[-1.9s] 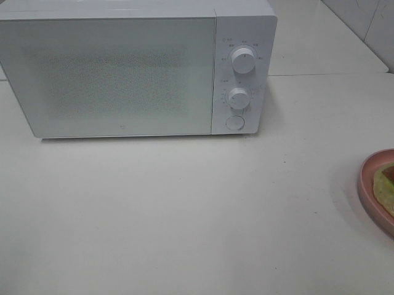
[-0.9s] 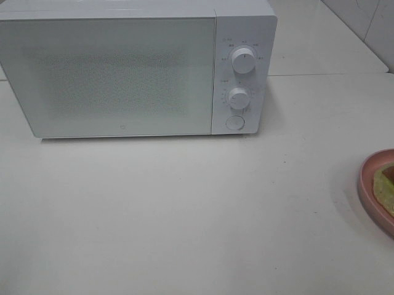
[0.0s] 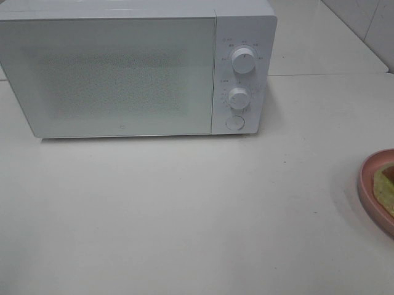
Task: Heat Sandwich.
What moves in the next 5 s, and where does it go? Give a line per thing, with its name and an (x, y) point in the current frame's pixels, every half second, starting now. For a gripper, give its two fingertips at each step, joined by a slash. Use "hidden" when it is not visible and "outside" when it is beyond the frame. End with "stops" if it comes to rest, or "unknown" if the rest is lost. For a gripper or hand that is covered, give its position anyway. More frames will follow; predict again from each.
black gripper: outside outside outside outside outside (295, 97)/(299, 97) (279, 97)/(282, 99) (252, 110)/(255, 113) (235, 121)/(237, 124) (227, 124)/(229, 126) (228, 119)/(231, 121)

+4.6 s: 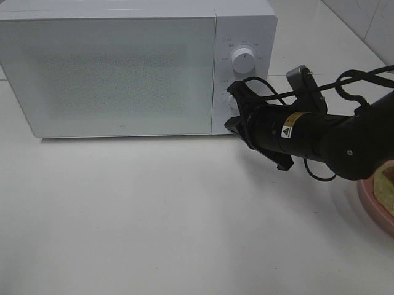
white microwave door: (113, 76) (113, 76) (113, 76) (113, 76) (113, 76) (113, 76) (113, 76) (113, 76) (113, 76) (113, 76) (91, 114)

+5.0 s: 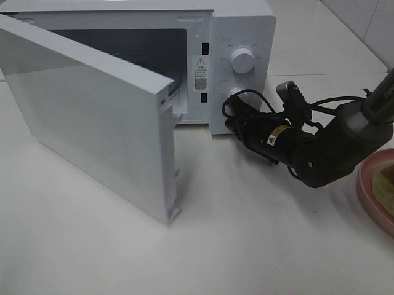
white microwave door: (91, 114) (47, 140) (38, 144) stops
black gripper: (231, 122)/(233, 124) (231, 122)/(233, 124) (231, 122)/(233, 124) (231, 122)/(233, 124) (232, 122)/(234, 124) (235, 119)/(238, 121) (240, 120)/(243, 122) (246, 131)/(248, 133) (270, 134)/(273, 136) (305, 132)/(309, 133) (313, 130)/(319, 130)

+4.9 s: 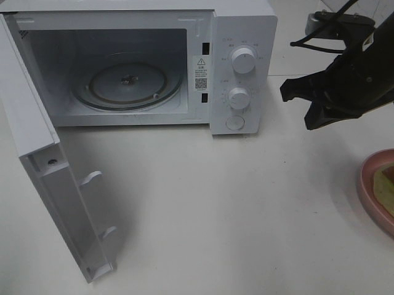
black gripper: (307, 128)/(313, 128) (336, 136)/(345, 135) (322, 155)/(384, 146) (323, 155)/(384, 145) (327, 153)/(386, 143) (340, 148)/(393, 139) (347, 144)/(393, 136) (346, 167)/(393, 161) (347, 184)/(393, 178) (343, 194)/(390, 190) (338, 205)/(385, 201)

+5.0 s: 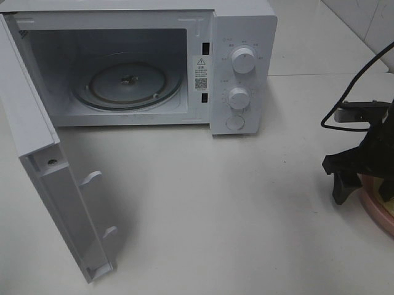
sandwich: (393, 187) (393, 187) (393, 187) (393, 191) (393, 195) (393, 194) hidden hidden hidden hidden hidden
black gripper: (338, 205)/(385, 201) (336, 205)/(383, 202) (336, 208)/(382, 205) (344, 213)/(376, 209) (354, 212)/(370, 207) (359, 211)/(372, 204) (369, 205)/(378, 199) (381, 196)/(386, 191) (393, 187)/(393, 183) (393, 187)/(393, 183) outside

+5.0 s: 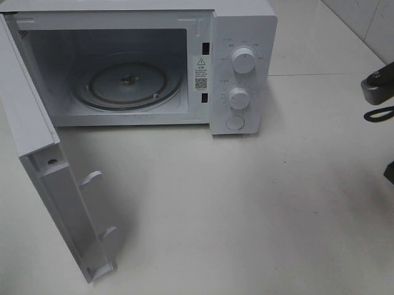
pink plate: hidden hidden hidden (363, 144) (324, 153) (284, 158) (247, 157) (212, 149) (179, 132) (147, 116) (127, 101)
sandwich: hidden hidden hidden (362, 132) (322, 140) (280, 145) (244, 145) (210, 138) (178, 122) (147, 106) (127, 91)
black gripper: outside outside outside (390, 176)/(390, 167) (367, 187)/(368, 177) (339, 195)/(341, 185) (293, 191)/(295, 182) (252, 181)/(253, 172) (216, 160)/(217, 151) (180, 139)/(181, 131) (155, 123)/(156, 114)

